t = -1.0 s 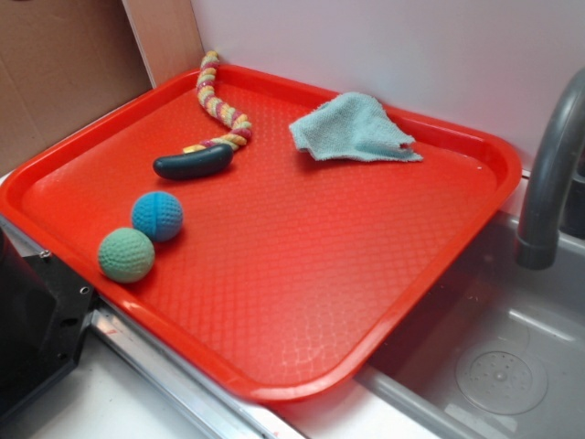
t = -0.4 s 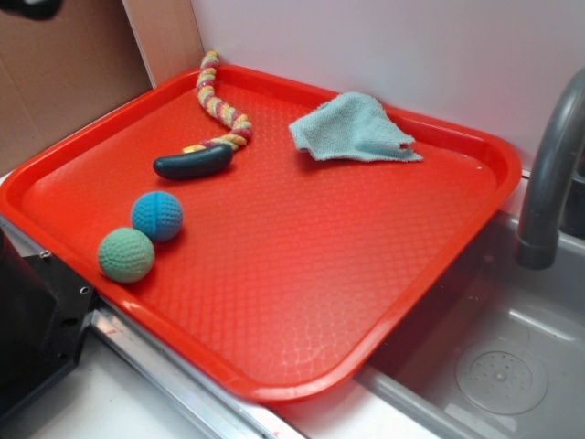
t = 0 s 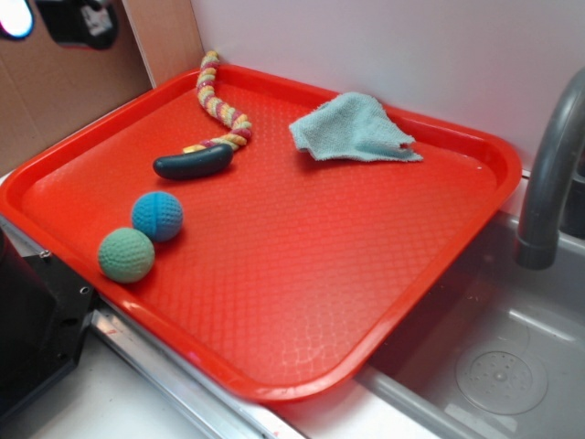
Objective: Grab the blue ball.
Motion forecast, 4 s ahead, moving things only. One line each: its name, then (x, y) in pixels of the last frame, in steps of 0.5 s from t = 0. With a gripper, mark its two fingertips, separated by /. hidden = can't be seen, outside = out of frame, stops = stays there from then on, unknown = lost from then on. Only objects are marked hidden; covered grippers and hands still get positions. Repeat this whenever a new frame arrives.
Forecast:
blue crocheted ball: (157, 217) (157, 217) (157, 217) (157, 217) (157, 218) (158, 220) (156, 196) (141, 140) (115, 108)
robot's right gripper: (36, 46)/(106, 50) (83, 114)/(155, 108) (122, 166)/(191, 163) (139, 203)/(204, 196) (153, 222)/(209, 216) (162, 229)/(198, 224) (169, 209)/(200, 210) (164, 142)/(192, 147) (134, 101)/(160, 111)

